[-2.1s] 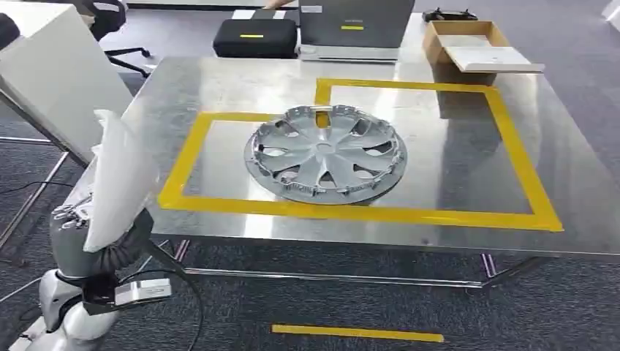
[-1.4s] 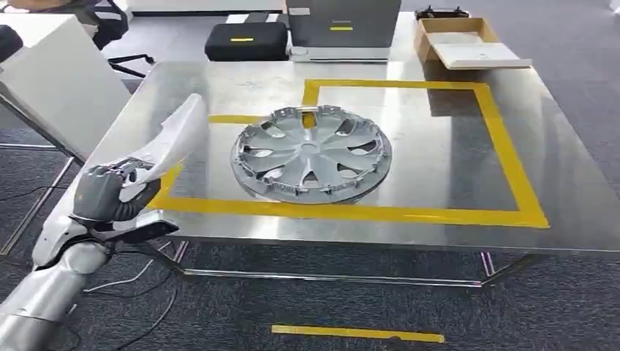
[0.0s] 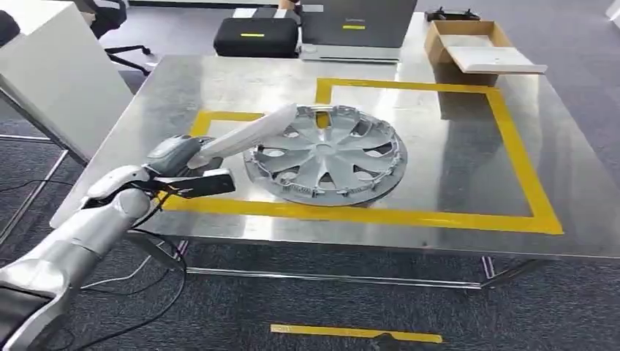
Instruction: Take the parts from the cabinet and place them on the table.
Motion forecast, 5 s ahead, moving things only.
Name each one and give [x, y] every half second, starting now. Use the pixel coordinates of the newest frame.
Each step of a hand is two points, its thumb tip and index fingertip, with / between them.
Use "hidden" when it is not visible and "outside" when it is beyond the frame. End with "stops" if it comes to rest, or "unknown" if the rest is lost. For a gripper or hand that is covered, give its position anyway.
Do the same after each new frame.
white plastic part: [244, 137] [246, 147] [238, 157] [198, 162] [200, 157] [201, 151] [208, 138] [205, 127] [212, 108] [205, 94] [214, 81]
left robot hand: [221, 158]/[213, 140] [221, 163]/[223, 143] [220, 170]/[231, 143] [215, 182]/[232, 132] [221, 179]/[229, 133] [228, 177]/[226, 134] [228, 173]/[226, 134] [231, 172]/[230, 136] [218, 165]/[199, 153] [172, 232]/[149, 224] outside

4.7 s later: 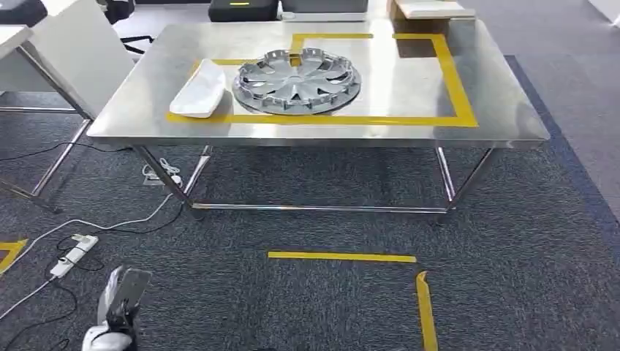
white plastic part: [199, 90] [224, 75] [218, 69] [233, 56] [292, 56] [351, 56] [410, 55] [507, 72] [583, 86] hidden hidden
human hand: outside outside outside outside outside outside outside [43, 170]/[31, 175] [103, 150]/[94, 155] [179, 133]/[171, 137] [237, 123]/[229, 127]

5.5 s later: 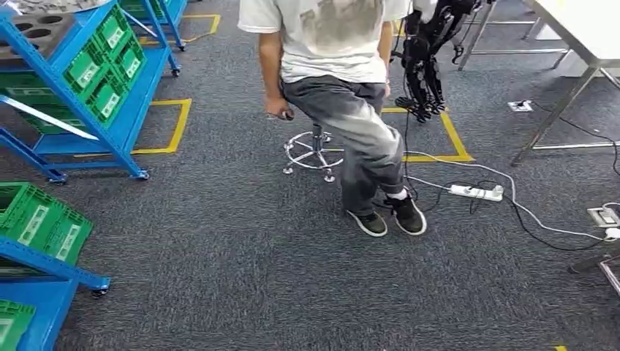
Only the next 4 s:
human hand: [292, 114]/[284, 118] [359, 124]/[350, 128] [429, 136]/[419, 139] [497, 155]/[485, 157] [564, 179]/[549, 181] [615, 208]/[599, 208] outside outside outside

